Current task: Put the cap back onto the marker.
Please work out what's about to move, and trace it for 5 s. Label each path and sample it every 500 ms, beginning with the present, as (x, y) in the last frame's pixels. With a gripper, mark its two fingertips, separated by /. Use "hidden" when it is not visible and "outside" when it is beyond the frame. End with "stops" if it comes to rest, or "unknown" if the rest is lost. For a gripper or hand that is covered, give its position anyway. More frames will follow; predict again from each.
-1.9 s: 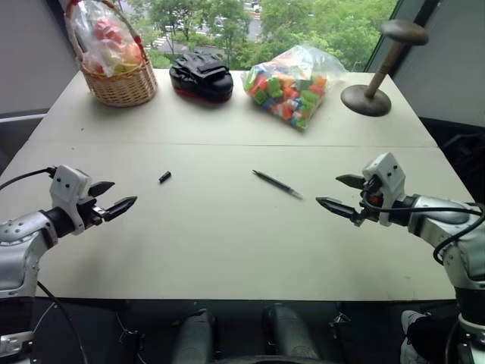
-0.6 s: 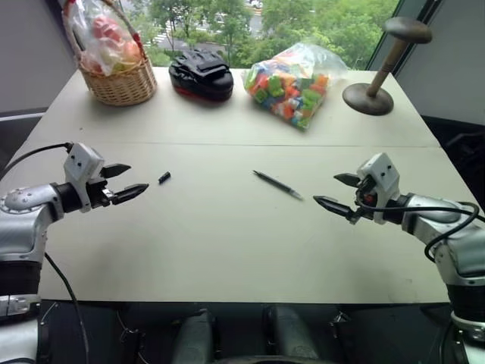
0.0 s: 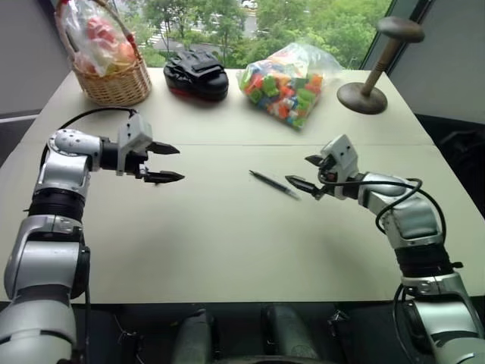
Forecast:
black marker pen: (277, 184) (277, 184) (277, 184) (275, 180) (278, 167) (275, 176) (274, 172) (281, 167) (297, 152) (296, 149) (293, 148)
small black marker cap: (164, 177) (164, 177) (164, 177) (164, 177) (164, 177) (164, 177) (164, 177) (170, 171) (199, 144) (242, 138) (246, 144)
left gripper: (180, 152)/(185, 177) (185, 160)/(189, 185) (184, 160)/(191, 184) (180, 157)/(188, 180) (159, 153)/(173, 171) (157, 170)/(172, 184) (161, 170)/(174, 182) (173, 167)/(176, 171) (203, 140)/(205, 146) (247, 134)/(249, 140) (252, 141)/(252, 147)
right gripper: (305, 158)/(285, 177) (268, 168)/(251, 185) (270, 168)/(256, 182) (262, 171)/(259, 175) (265, 159)/(262, 163) (261, 167)/(258, 171) (261, 163)/(258, 168) (267, 159)/(264, 164) (282, 146)/(280, 152) (281, 143)/(279, 149) (279, 142)/(277, 148)

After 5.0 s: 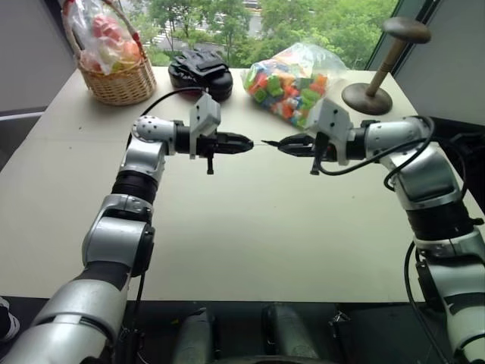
black marker pen: (293, 148) (292, 149) (291, 149) (289, 150) (286, 158) (283, 161) (283, 165) (282, 169) (280, 176) (272, 183) (266, 188)
small black marker cap: (246, 144) (248, 141) (249, 143) (252, 144) (252, 153) (251, 157) (252, 161) (252, 164) (252, 169) (246, 174) (242, 178)
left gripper: (252, 141)/(252, 147) (254, 138)/(255, 144) (255, 140)/(255, 146) (258, 141)/(258, 148) (258, 151)/(258, 157) (257, 156)/(256, 162) (258, 160)/(257, 166) (258, 163)/(256, 169) (258, 168)/(256, 173) (252, 173)/(249, 178) (247, 177)/(244, 181)
right gripper: (279, 142)/(277, 148) (277, 143)/(275, 149) (277, 143)/(274, 149) (274, 144)/(272, 150) (270, 153)/(268, 158) (267, 157)/(265, 162) (267, 161)/(266, 167) (267, 164)/(265, 169) (266, 170)/(264, 176) (259, 176)/(257, 182) (254, 180)/(251, 185)

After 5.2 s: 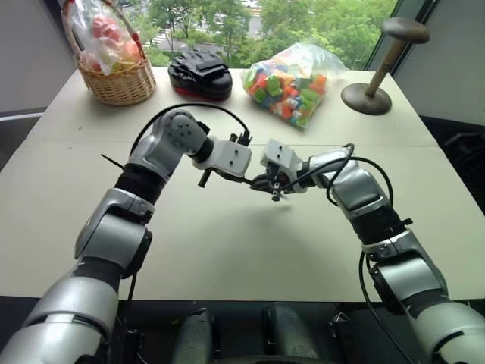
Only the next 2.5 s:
black marker pen: (264, 190) (266, 188) (267, 183) (269, 179) (272, 179) (301, 175)
small black marker cap: (242, 179) (242, 179) hidden hidden (251, 165) (280, 158)
left gripper: (246, 177)/(243, 182) (248, 176)/(244, 185) (254, 167)/(244, 198) (259, 162)/(252, 192) (265, 153)/(260, 181) (242, 133)/(247, 157)
right gripper: (252, 181)/(250, 187) (253, 180)/(250, 185) (254, 175)/(252, 180) (257, 170)/(254, 175) (260, 168)/(257, 173) (291, 164)/(287, 169)

